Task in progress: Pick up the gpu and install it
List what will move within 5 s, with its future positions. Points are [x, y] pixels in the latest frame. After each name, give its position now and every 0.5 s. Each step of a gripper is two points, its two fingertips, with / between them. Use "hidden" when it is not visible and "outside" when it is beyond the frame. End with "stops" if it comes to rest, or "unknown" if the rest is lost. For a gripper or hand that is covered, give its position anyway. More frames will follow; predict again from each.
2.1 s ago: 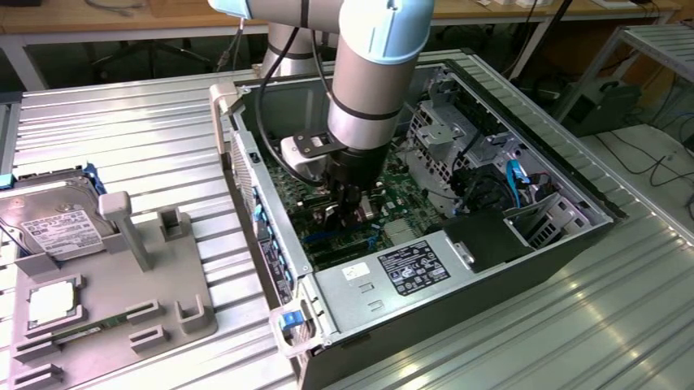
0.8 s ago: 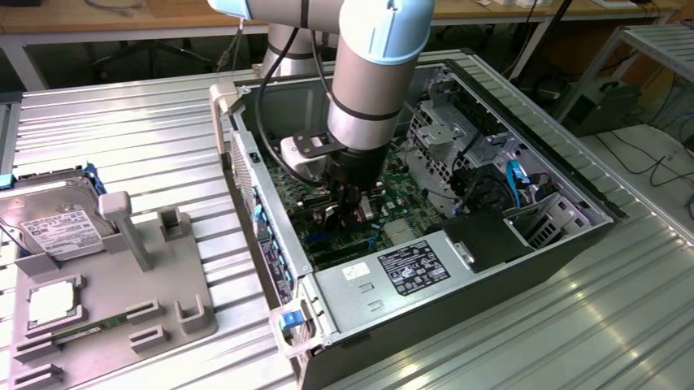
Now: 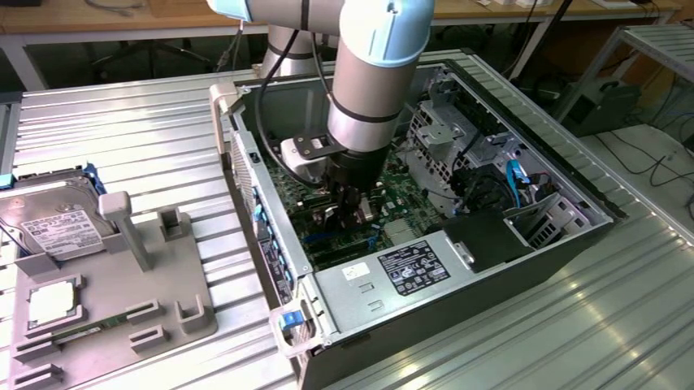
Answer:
gripper: [338, 219]/[343, 228] [338, 220]/[342, 230] [337, 220]/[342, 230] [337, 220]/[342, 230] [337, 222]/[342, 231] [337, 222]/[341, 232] [337, 222]/[341, 231] [337, 216]/[344, 230] [338, 210]/[346, 223] [340, 202]/[348, 216] [342, 194]/[350, 208]

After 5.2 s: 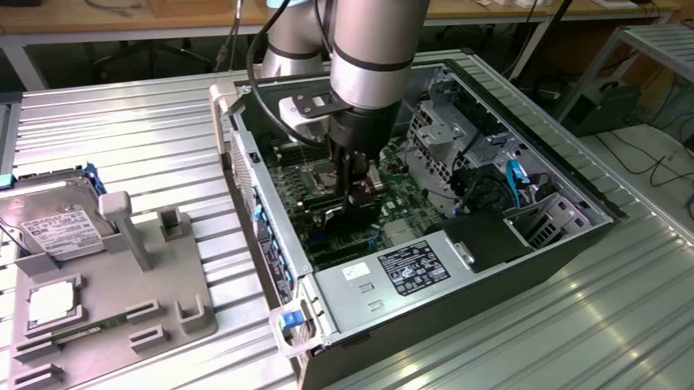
gripper: [343, 192]/[351, 206] [345, 195]/[349, 203] [347, 199]/[347, 199] [347, 199]/[347, 199] [346, 199]/[346, 199] [335, 202]/[335, 202] [333, 202]/[334, 202] [329, 203]/[329, 204] [324, 204]/[324, 204] [318, 205]/[318, 205] [308, 206]/[308, 206]

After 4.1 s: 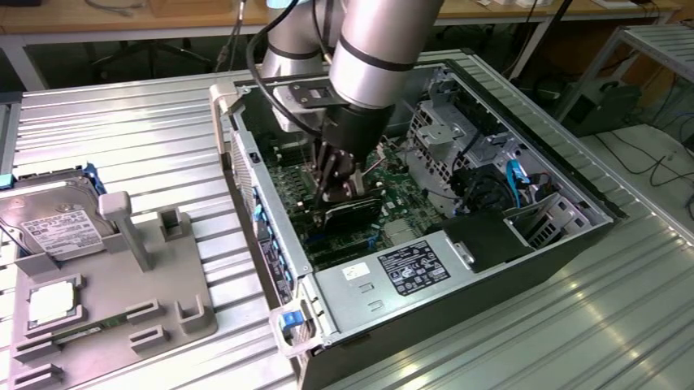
gripper: [323, 204]/[323, 205] [316, 205]/[316, 205] [306, 206]/[306, 206] [299, 206]/[299, 206] [298, 206]/[298, 207] [293, 207]/[293, 207] [290, 209]/[290, 209] stops

